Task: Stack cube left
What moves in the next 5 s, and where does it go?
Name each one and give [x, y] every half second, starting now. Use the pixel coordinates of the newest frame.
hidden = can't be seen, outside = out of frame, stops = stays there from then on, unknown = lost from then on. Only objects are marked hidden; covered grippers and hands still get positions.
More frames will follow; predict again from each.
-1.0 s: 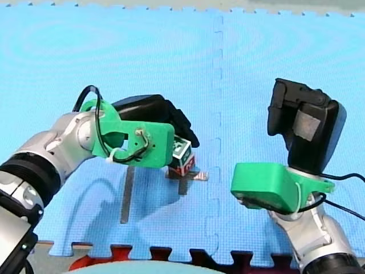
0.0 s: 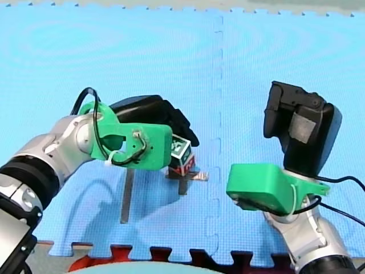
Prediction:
robot's left hand: [161, 161] [167, 158] [175, 160] [177, 162] [159, 107] [105, 54] [77, 43] [79, 35] [78, 43] [76, 43] [73, 48]
robot's right hand: [260, 100] [260, 101] [260, 102] [262, 101] [262, 105] [264, 107] [269, 106] [273, 102] [277, 74] stops

